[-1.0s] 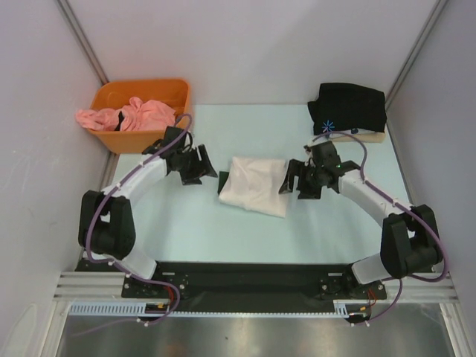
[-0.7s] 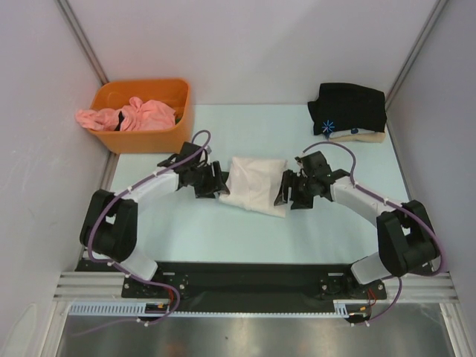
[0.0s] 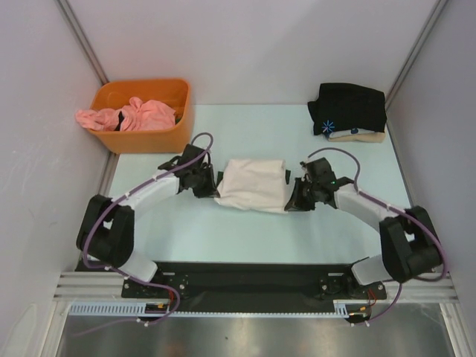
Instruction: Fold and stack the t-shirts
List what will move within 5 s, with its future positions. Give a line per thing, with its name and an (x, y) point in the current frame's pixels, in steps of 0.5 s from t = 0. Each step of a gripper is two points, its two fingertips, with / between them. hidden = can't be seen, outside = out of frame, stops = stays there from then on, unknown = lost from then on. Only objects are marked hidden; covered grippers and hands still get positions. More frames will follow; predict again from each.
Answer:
folded white t-shirt with dark trim: (253, 185) (251, 192) (251, 202) (251, 202) (249, 202) (243, 203) (265, 180) (295, 146) (304, 135) (330, 110) (343, 102)
robot's left gripper: (218, 195)/(218, 195) (201, 212)/(213, 211) (213, 185)/(228, 183) (208, 196)/(223, 196) (182, 201)/(198, 201) (184, 198)/(198, 199) (184, 197)/(196, 197) stops
robot's right gripper: (286, 208)/(286, 208) (286, 227)/(289, 228) (270, 195)/(290, 200) (282, 185)/(300, 193) (264, 186)/(276, 190) (261, 197)/(261, 198) (285, 156)/(285, 156) (305, 124)/(305, 124) (315, 109)/(316, 108) (348, 80)/(349, 80) (367, 81)/(367, 81)

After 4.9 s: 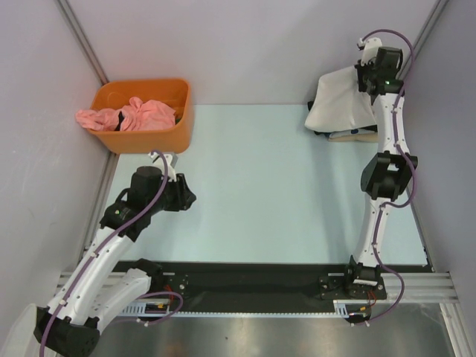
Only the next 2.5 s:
robot's left gripper: (184, 196)/(195, 197) (183, 196)/(194, 196) (183, 196)/(193, 196) (173, 194)/(198, 194) stops
robot's right gripper: (362, 80)/(363, 80) (367, 85)/(369, 85) (370, 90)/(394, 94) (372, 73)/(399, 84) (302, 166)/(327, 170) (305, 202)/(328, 208)

